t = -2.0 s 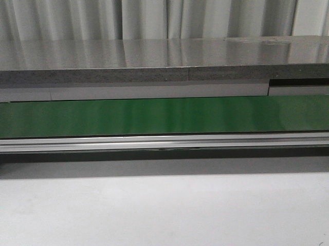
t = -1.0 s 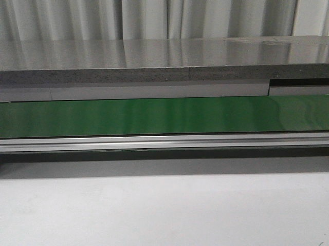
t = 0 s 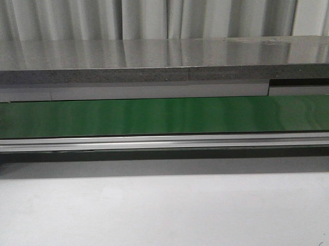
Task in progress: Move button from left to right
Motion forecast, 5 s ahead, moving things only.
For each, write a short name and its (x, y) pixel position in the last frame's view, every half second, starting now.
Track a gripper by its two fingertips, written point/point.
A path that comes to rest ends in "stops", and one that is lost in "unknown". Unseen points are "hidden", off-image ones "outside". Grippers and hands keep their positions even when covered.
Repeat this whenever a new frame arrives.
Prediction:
black push button with yellow cap: hidden hidden (9, 111) (33, 111) (58, 110) (82, 110) (106, 109) (130, 109) (155, 108) (180, 107) (204, 106)

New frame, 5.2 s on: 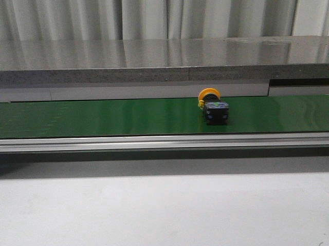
black push button with yellow cap: (213, 106) (238, 106) (262, 105) (275, 105) hidden hidden hidden hidden hidden hidden hidden
robot's right gripper: outside (303, 64)/outside (266, 82)/(302, 84) (269, 111)/(291, 111) (307, 71)/outside outside outside outside outside outside outside

